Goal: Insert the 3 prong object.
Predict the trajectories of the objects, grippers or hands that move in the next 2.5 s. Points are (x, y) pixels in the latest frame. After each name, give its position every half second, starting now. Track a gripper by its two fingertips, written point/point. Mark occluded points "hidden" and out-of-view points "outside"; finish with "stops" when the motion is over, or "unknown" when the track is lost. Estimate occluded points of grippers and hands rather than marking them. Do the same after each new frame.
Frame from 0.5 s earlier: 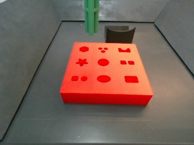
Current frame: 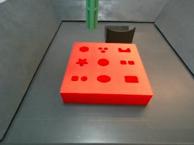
green three-prong peg: (92, 13) (102, 16) (105, 18) (107, 22) (105, 26) (103, 27)
robot gripper: outside outside outside (98, 9)/(116, 9) (97, 15)/(114, 16) (95, 17)/(112, 17)

